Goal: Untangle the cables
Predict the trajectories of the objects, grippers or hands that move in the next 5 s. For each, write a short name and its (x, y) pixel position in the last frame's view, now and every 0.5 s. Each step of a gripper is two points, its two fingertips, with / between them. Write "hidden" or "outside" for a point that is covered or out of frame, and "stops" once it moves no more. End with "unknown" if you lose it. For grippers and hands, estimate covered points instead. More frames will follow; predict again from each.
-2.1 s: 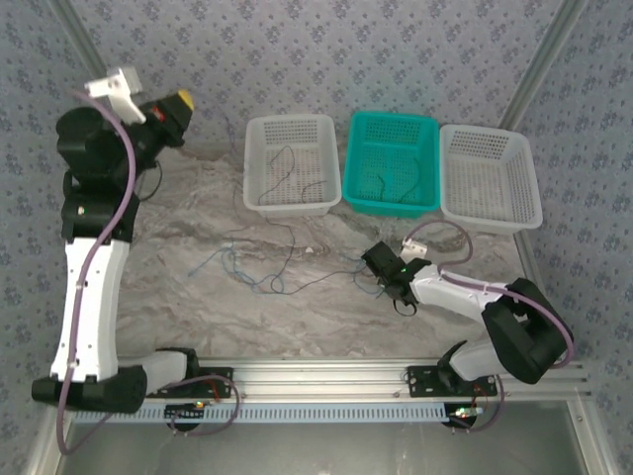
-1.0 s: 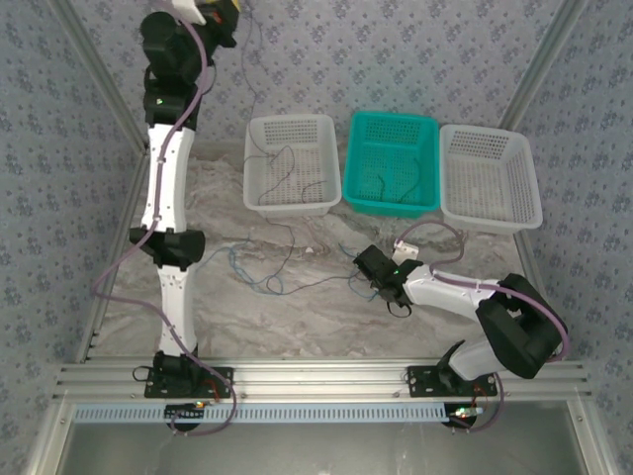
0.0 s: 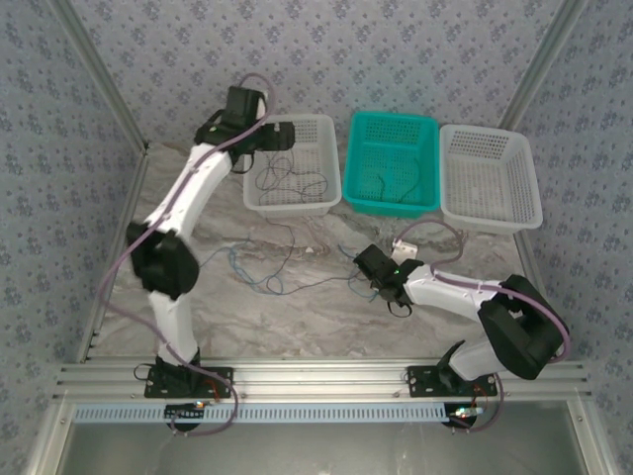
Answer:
purple cable: (296, 266) (298, 263) (302, 260) (304, 255) (301, 234) (263, 206) (254, 162) (281, 111) (303, 156) (307, 163) (307, 163)
green cable: (366, 278) (377, 252) (372, 243) (377, 240) (393, 246) (406, 258) (411, 263) (411, 265) (402, 262) (377, 264) (348, 267)
short blue cable: (356, 268) (360, 252) (358, 243) (361, 237) (370, 234) (393, 246) (405, 254) (405, 256) (393, 250) (366, 253) (337, 259)
blue cable: (359, 283) (356, 259) (353, 250) (354, 243) (358, 232) (386, 243) (402, 253) (404, 255) (392, 251) (363, 259) (331, 270)
robot's left gripper: (252, 135)/(286, 134) (284, 187)/(312, 205) (316, 253)/(335, 276) (333, 255)/(333, 255) (303, 213)/(304, 213) (247, 175)/(248, 175) (230, 86)/(231, 86) (271, 59)/(276, 61) (243, 96)/(272, 99) (281, 195)/(305, 200) (278, 242)/(301, 242)
robot's right gripper: (395, 277)/(395, 277) (396, 252)/(396, 252) (393, 242)/(393, 242) (398, 238)/(398, 238) (413, 250)/(413, 250) (426, 267)/(426, 267) (426, 268)/(426, 268) (426, 272)/(426, 272) (423, 270)/(423, 270) (370, 264)/(370, 264) (348, 273)/(349, 273)

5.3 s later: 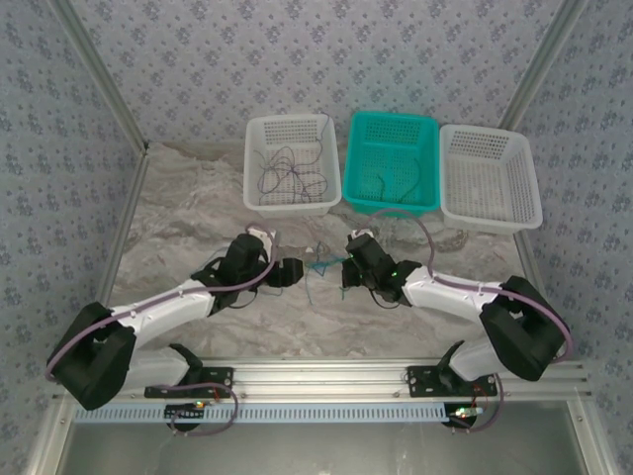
green cable: (331, 269) (335, 267) (343, 261) (361, 264) (351, 245) (347, 240) (346, 238) (351, 238) (380, 243) (375, 223) (347, 207)
short blue cable: (319, 262) (323, 259) (329, 252) (348, 245) (335, 228) (325, 225) (318, 227) (307, 226) (279, 215) (257, 259) (256, 264)
blue cable: (312, 276) (308, 271) (303, 257) (231, 243) (223, 253) stops
robot's left gripper: (278, 264)/(301, 265) (301, 272)/(315, 274) (299, 266)/(300, 266) (230, 239)/(230, 239) (243, 248)/(262, 250) (293, 246)/(311, 263) (313, 232)/(314, 233) (285, 224)/(286, 224) (258, 232)/(258, 233) (233, 260)/(257, 261) (297, 230)/(315, 235)
robot's right gripper: (348, 266)/(349, 266) (347, 264)/(347, 264) (354, 260)/(354, 260) (382, 267)/(382, 267) (364, 247)/(365, 247) (351, 232)/(352, 232) (343, 238)/(343, 238) (378, 239)/(379, 239) (401, 252)/(402, 252) (394, 211)/(394, 211) (361, 207)/(361, 207)

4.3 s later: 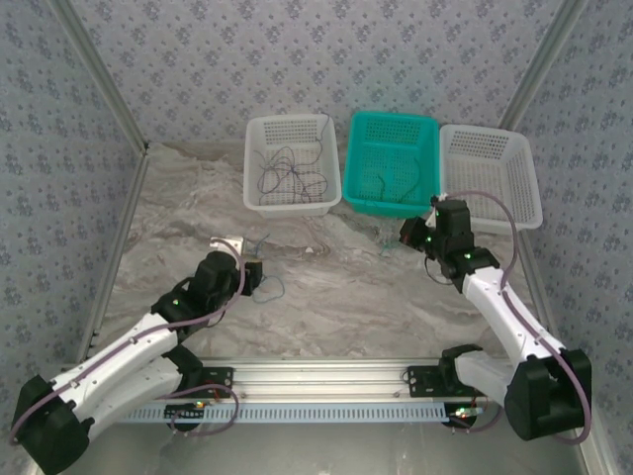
green cable: (387, 230) (358, 214) (335, 201) (331, 201) (330, 203) (326, 195) (325, 188) (325, 186) (328, 184) (319, 197) (363, 193)
robot's left gripper: (238, 260)/(256, 262) (263, 236)/(283, 240) (323, 234)/(339, 237) (338, 232)/(339, 232) (333, 232)/(333, 232) (322, 222)/(322, 222) (322, 221)/(322, 221) (323, 221)/(323, 221) (324, 219)/(324, 219) (266, 206)/(266, 206) (246, 225)/(248, 225)
robot's right gripper: (404, 227)/(404, 227) (370, 208)/(371, 208) (356, 207)/(357, 207) (353, 206)/(353, 206) (357, 217)/(359, 218) (349, 224)/(361, 230) (336, 216)/(348, 215) (334, 210)/(346, 207) (336, 203)/(342, 201) (373, 204)/(373, 204) (400, 195)/(400, 195)

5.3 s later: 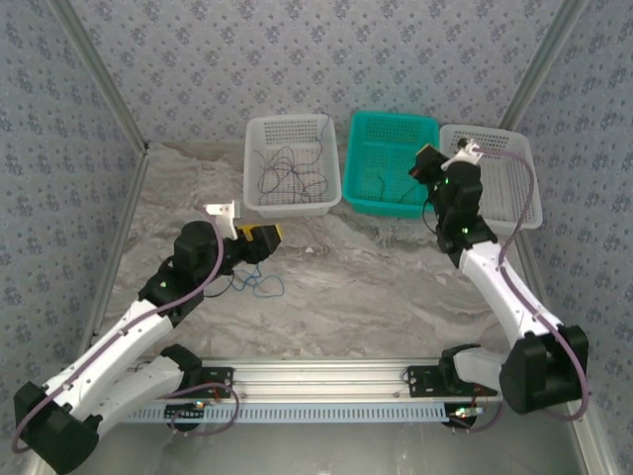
green cable: (399, 188) (408, 164) (388, 172) stops
short blue cable: (256, 266) (256, 266) (256, 266) (256, 266) (256, 266) (256, 266) (268, 253) (289, 232) (308, 237) (339, 236) (434, 211)
robot's left gripper: (261, 227)/(278, 226) (247, 224)/(266, 225) (247, 229)/(267, 228) (231, 236)/(255, 229) (209, 276)/(231, 261) (233, 283)/(256, 279) (248, 278)/(248, 278) (275, 259)/(275, 259) (291, 259)/(291, 259) (273, 260)/(274, 260) (269, 244)/(284, 247)
robot's right gripper: (427, 148)/(427, 148) (454, 151)/(454, 151) (412, 184)/(420, 190) (408, 151)/(429, 168) (285, 242)/(307, 238) (291, 265)/(312, 261) (295, 266)/(317, 262) (300, 243)/(321, 246) (294, 230)/(304, 234) (345, 212)/(345, 212) (431, 168)/(431, 168)

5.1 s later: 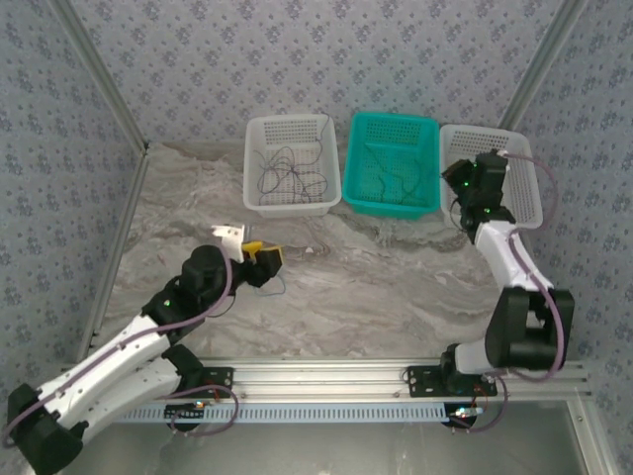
long blue cable: (246, 271) (246, 271) (246, 271) (246, 271) (246, 271) (247, 271) (265, 263) (300, 240) (320, 212) (413, 186) (459, 174)
short blue cable: (453, 206) (469, 209) (483, 211) stops
blue cable: (229, 258) (229, 258) (229, 258) (229, 258) (229, 258) (230, 258) (250, 254) (288, 245) (311, 240) stops
robot's left gripper: (263, 245)/(280, 249) (234, 259)/(258, 258) (227, 262)/(249, 253) (198, 270)/(215, 255) (197, 263)/(213, 249) (198, 263)/(214, 248) (210, 260)/(226, 246) (253, 253)/(270, 249) (288, 251)/(306, 254) (316, 248)/(331, 261) (317, 245)/(331, 259)
robot's right gripper: (456, 166)/(456, 166) (481, 159)/(492, 188) (431, 146)/(454, 171) (295, 237)/(325, 233) (270, 294)/(294, 276) (263, 300)/(271, 289) (279, 260)/(279, 259) (299, 216)/(299, 215) (320, 190)/(321, 190) (427, 132)/(427, 132) (489, 116)/(489, 116)

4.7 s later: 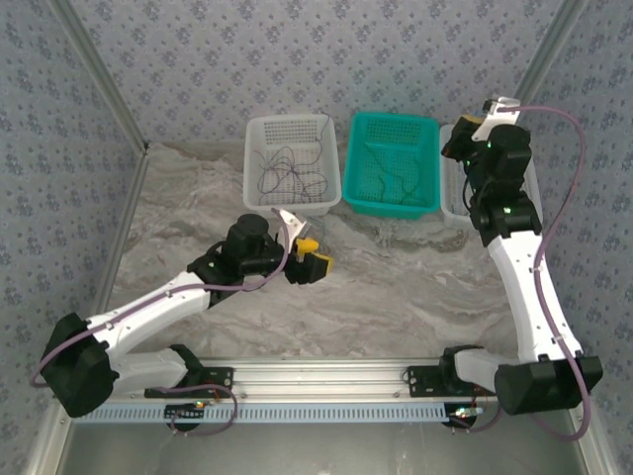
long blue cable: (457, 174) (460, 173) (467, 155) (466, 145) (455, 170) (453, 163) (457, 131) (466, 131) (481, 181) (487, 201) (487, 201)
robot's left gripper: (318, 246)/(332, 261) (316, 244)/(331, 259) (319, 241)/(334, 256) (318, 240)/(333, 254) (319, 238)/(334, 253) (322, 239)/(338, 253) (321, 243)/(337, 257) (318, 240)/(333, 254) (318, 241)/(334, 255) (312, 239)/(329, 252) (252, 246)/(276, 246)
robot's right gripper: (463, 119)/(464, 119) (489, 115)/(489, 115) (508, 62)/(508, 62) (516, 47)/(517, 48) (457, 121)/(457, 121) (463, 107)/(463, 107) (472, 56)/(473, 56) (509, 57)/(509, 57) (516, 90)/(521, 129) (472, 69)/(482, 106) (329, 170)/(359, 173)

